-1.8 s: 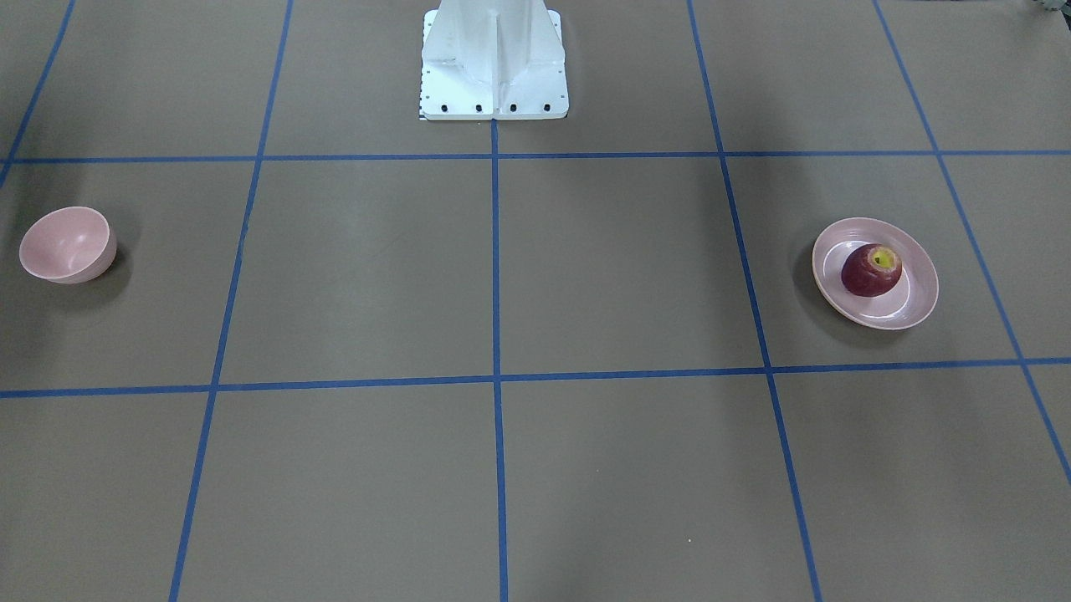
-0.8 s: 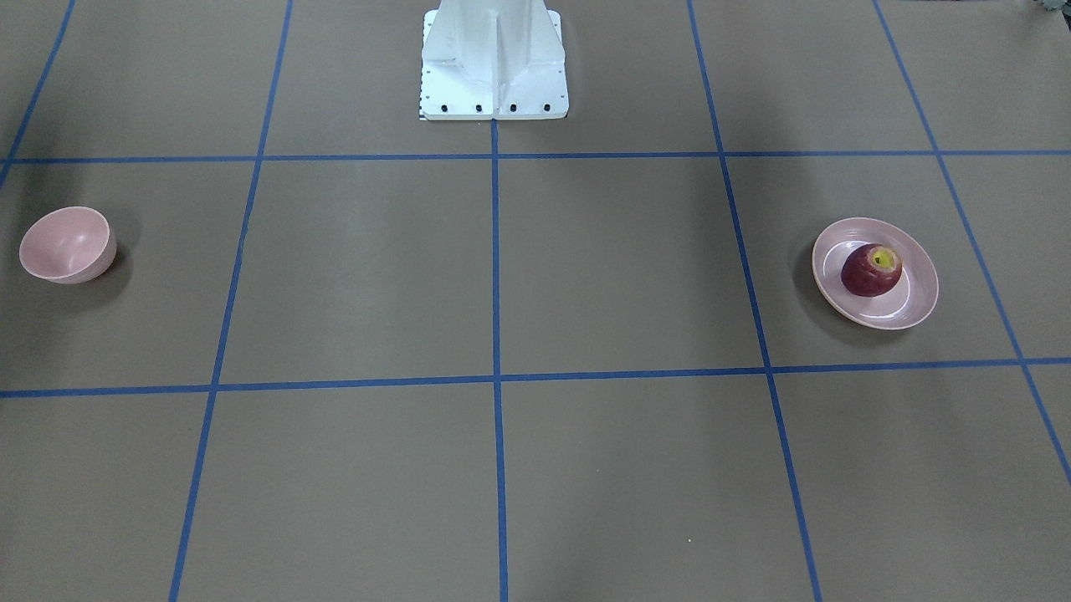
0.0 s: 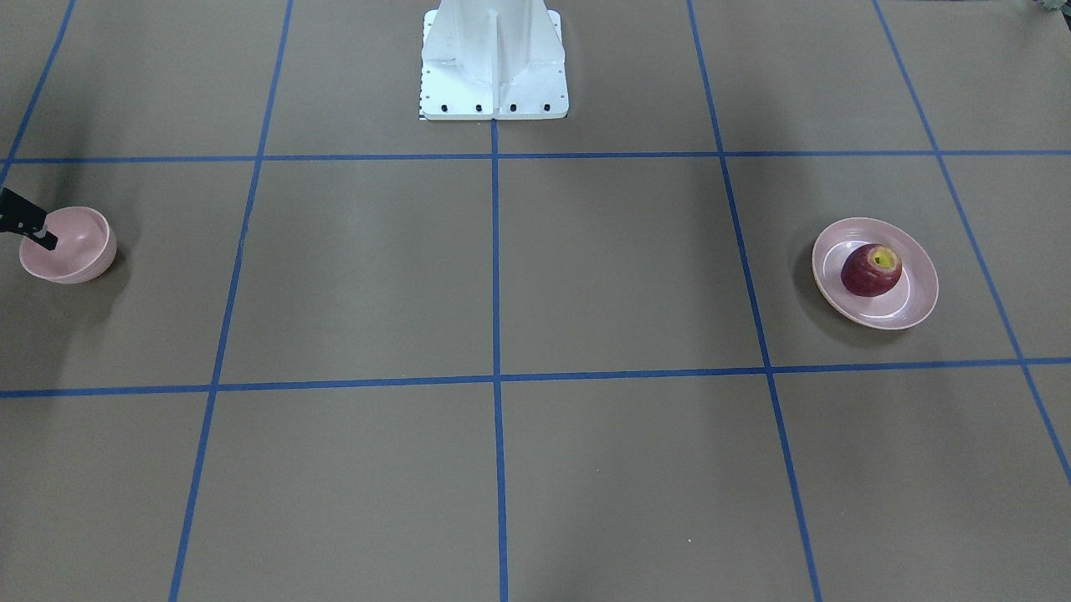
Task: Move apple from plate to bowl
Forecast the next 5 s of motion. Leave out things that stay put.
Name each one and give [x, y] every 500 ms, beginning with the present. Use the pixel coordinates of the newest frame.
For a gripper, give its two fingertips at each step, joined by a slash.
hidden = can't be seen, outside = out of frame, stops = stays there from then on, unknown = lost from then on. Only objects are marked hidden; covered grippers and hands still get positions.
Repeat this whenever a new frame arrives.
pink bowl: [69, 244] [77, 247] [85, 249] [148, 262] [272, 284] [377, 297] [428, 280] [480, 262] [496, 258] stops
robot's right gripper: [54, 244]/outside [49, 244]/[9, 251] [40, 247]/[37, 248] [85, 274]/[83, 274] [218, 298]/[216, 298] [353, 293]/[351, 292] [426, 263]/[424, 263] [455, 249]/[453, 248] [459, 248]/[457, 248] [477, 251]/[447, 247] [441, 283]/[381, 276]

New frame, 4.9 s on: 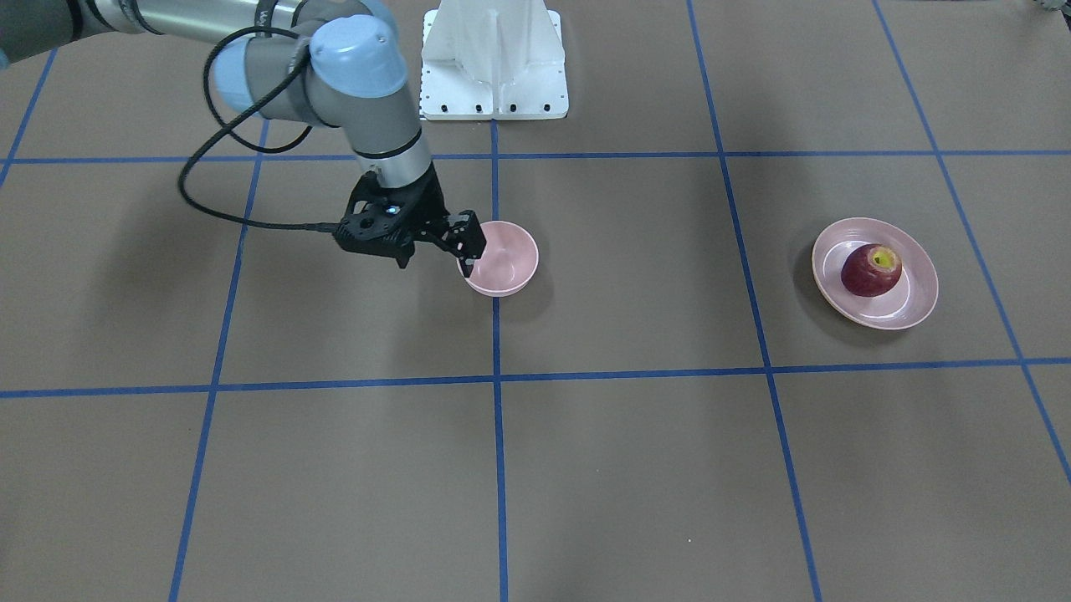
red apple: [872, 269] [872, 269] [872, 269] [872, 269] [872, 269] [872, 269] [872, 269] [871, 268] [871, 267] [841, 260] [751, 242]
robot's left gripper: outside outside outside outside/[1023, 206] [1000, 250]/[939, 232] [929, 264]/[871, 251] [914, 270]/[856, 257] [904, 285]/[848, 272] [898, 289]/[847, 277] [884, 275]/[835, 263] [802, 250]/[750, 242]
robot's right gripper: [464, 271]/[406, 263] [281, 331]/[210, 329] [21, 328]/outside outside outside outside stops

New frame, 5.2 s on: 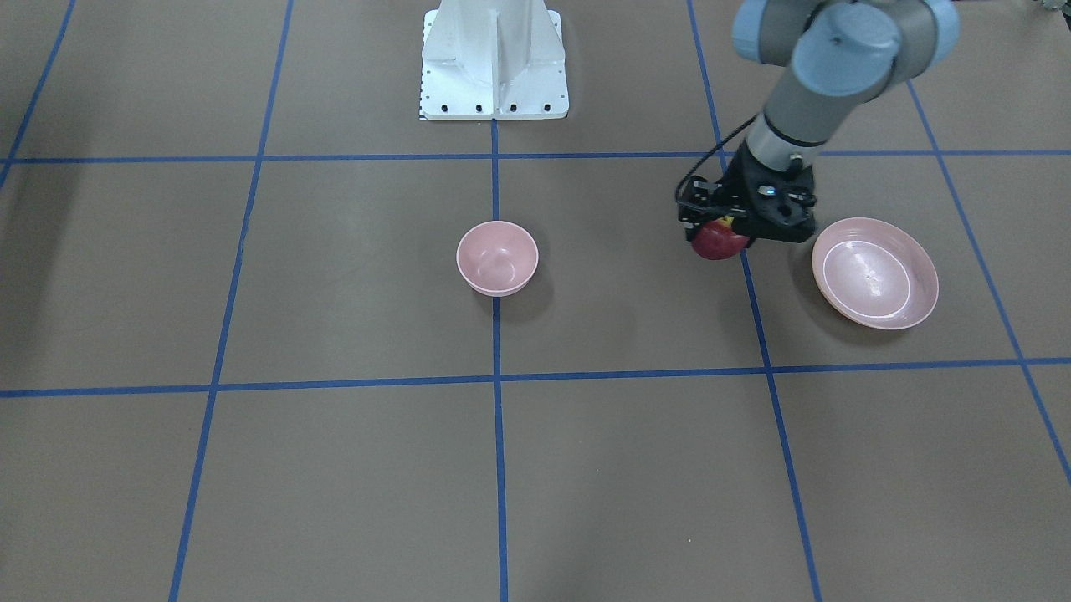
red apple: [720, 236] [633, 242] [545, 249] [501, 254] stops
robot's left gripper: [744, 247]/[693, 241] [578, 266]/[527, 267] [531, 260]/[480, 262] [524, 266]/[476, 267] [530, 267]/[472, 268] [526, 257]/[467, 256] [617, 234]/[556, 228] [820, 229]/[754, 214] [1057, 218]/[985, 201] outside outside

